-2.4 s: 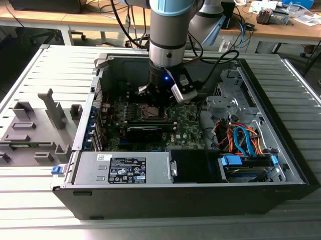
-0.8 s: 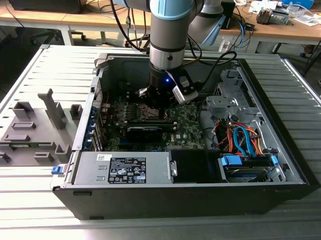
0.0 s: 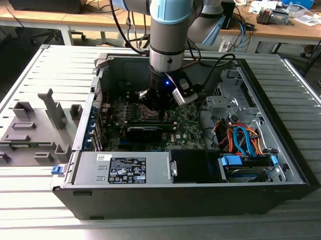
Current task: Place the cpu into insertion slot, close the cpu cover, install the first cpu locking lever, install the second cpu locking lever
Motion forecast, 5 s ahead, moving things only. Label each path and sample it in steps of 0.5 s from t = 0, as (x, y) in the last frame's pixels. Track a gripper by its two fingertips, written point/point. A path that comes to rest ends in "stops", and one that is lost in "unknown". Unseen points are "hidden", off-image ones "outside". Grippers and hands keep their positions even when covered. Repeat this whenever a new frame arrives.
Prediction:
gripper: (161, 118)/(160, 118) (161, 119)/(160, 119) (161, 119)/(160, 119) (161, 119)/(160, 119) (161, 118)/(160, 118) (161, 117)/(161, 117) (161, 117)/(160, 117) (160, 119)/(160, 119) (156, 119)/(156, 119) (149, 119)/(149, 119) (146, 119)/(146, 119)

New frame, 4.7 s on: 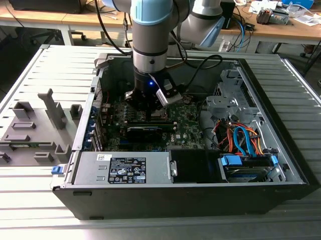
gripper: (148, 119)/(148, 119) (145, 119)/(145, 119) (143, 119)/(143, 119) (142, 119)/(142, 119) stops

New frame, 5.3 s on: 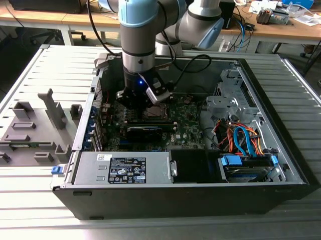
gripper: (140, 117)/(140, 117) (140, 113)/(140, 113) (141, 110)/(141, 110) (149, 111)/(149, 111) (157, 111)/(156, 111) (160, 112)/(160, 112) (160, 114)/(160, 114) (159, 116)/(159, 116) (155, 116)/(155, 116) (144, 117)/(144, 117) (140, 117)/(139, 117)

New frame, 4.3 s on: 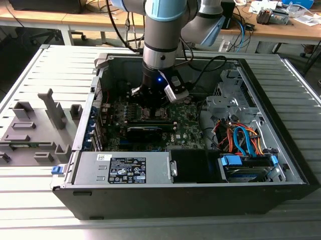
gripper: (150, 117)/(150, 117) (141, 117)/(141, 117) (139, 118)/(138, 118) (138, 118)/(138, 118) (138, 119)/(137, 119) (138, 120)/(137, 120) (138, 119)/(138, 119) (138, 119)/(138, 119) (138, 114)/(138, 114) (138, 109)/(138, 109) (140, 106)/(140, 106)

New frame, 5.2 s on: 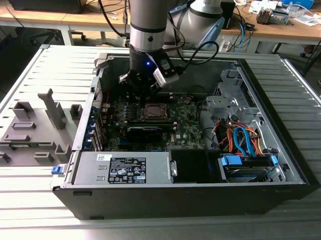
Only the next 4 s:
gripper: (143, 106)/(143, 106) (146, 107)/(146, 107) (145, 109)/(145, 109) (145, 108)/(145, 108) (145, 107)/(145, 107) (145, 109)/(145, 109) (145, 111)/(144, 111) (144, 113)/(144, 113) (144, 115)/(144, 115)

